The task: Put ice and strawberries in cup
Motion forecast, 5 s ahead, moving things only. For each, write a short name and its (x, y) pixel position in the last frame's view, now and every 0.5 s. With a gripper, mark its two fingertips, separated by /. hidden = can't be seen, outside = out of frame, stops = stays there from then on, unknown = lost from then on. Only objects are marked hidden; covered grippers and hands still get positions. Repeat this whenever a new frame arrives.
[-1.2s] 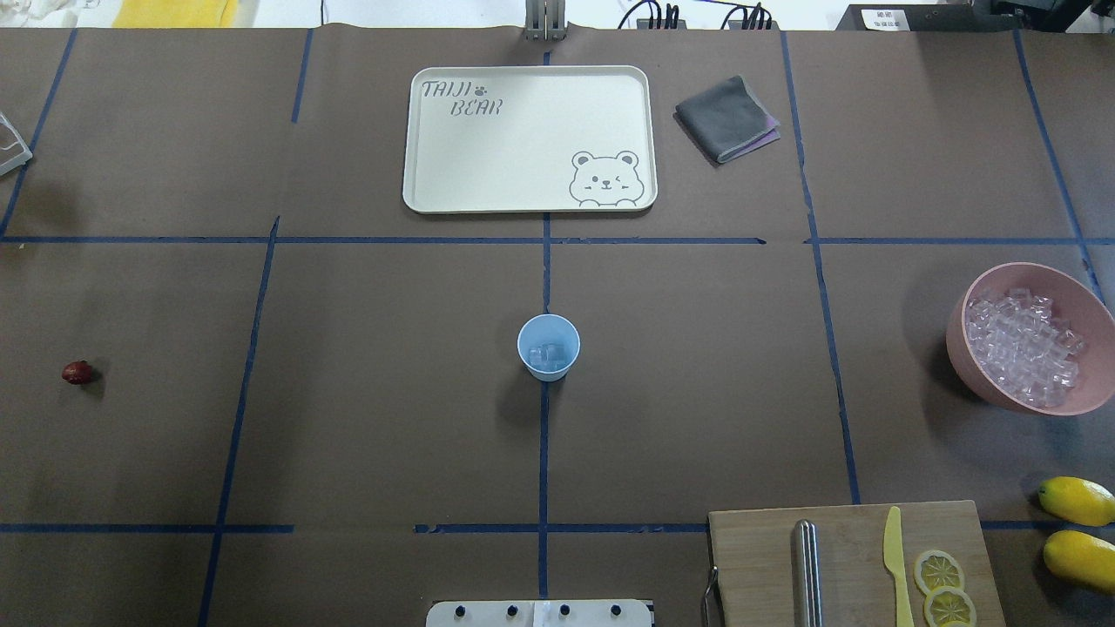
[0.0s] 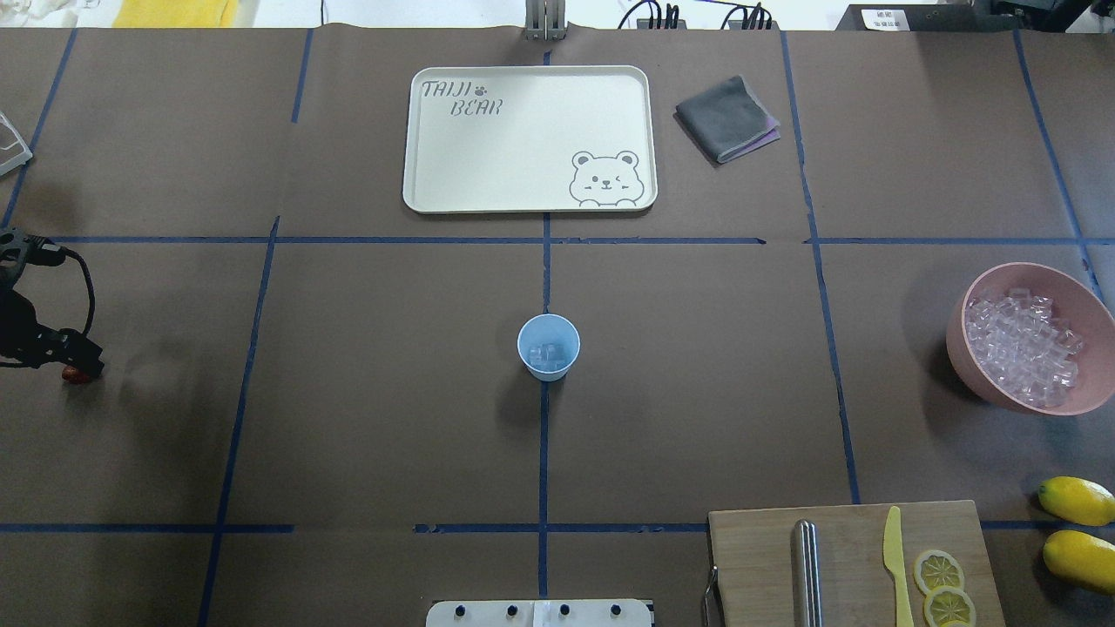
red strawberry: (78, 373) (78, 373) (141, 348) (292, 334) (475, 346) (536, 340) (547, 340) (556, 345) stops
robot's left gripper: (38, 364)/(95, 374) (64, 371)/(85, 375) (111, 363)/(131, 366) (318, 336)/(338, 333) (469, 361)/(491, 357) (527, 356)/(549, 352) (530, 350)/(555, 346) (493, 337)/(557, 327) (321, 307)/(389, 317) (3, 274)/(76, 306) outside

